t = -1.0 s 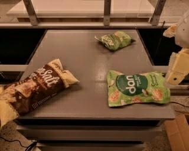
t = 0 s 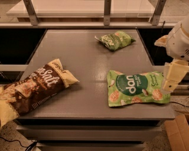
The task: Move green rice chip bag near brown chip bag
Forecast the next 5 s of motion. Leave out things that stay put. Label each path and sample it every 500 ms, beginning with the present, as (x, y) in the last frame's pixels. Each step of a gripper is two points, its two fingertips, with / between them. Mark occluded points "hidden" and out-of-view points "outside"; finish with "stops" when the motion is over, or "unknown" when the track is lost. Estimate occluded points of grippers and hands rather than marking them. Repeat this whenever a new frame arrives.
green rice chip bag: (138, 88) (138, 88) (138, 88) (136, 88) (132, 86) (128, 80) (124, 74) (120, 70) (116, 67) (100, 66) (86, 64)
robot gripper: (155, 44)/(164, 93) (146, 53)/(160, 99) (138, 61)/(156, 105) (135, 70)/(148, 101) (133, 75)/(142, 95) (131, 68)/(139, 87) (128, 61)/(136, 79) (124, 57)/(132, 74) (120, 54)/(128, 71) (104, 53)/(112, 68) (90, 51)/(98, 65)

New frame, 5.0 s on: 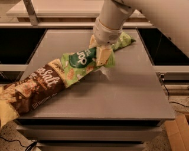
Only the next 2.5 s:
green rice chip bag: (86, 64) (78, 61) (74, 60) (72, 61) (73, 62) (74, 63)
robot gripper: (90, 51)/(98, 65) (82, 49)/(90, 63) (78, 48)/(86, 63) (76, 49)/(83, 63) (73, 44)/(87, 67) (71, 39)/(91, 71)

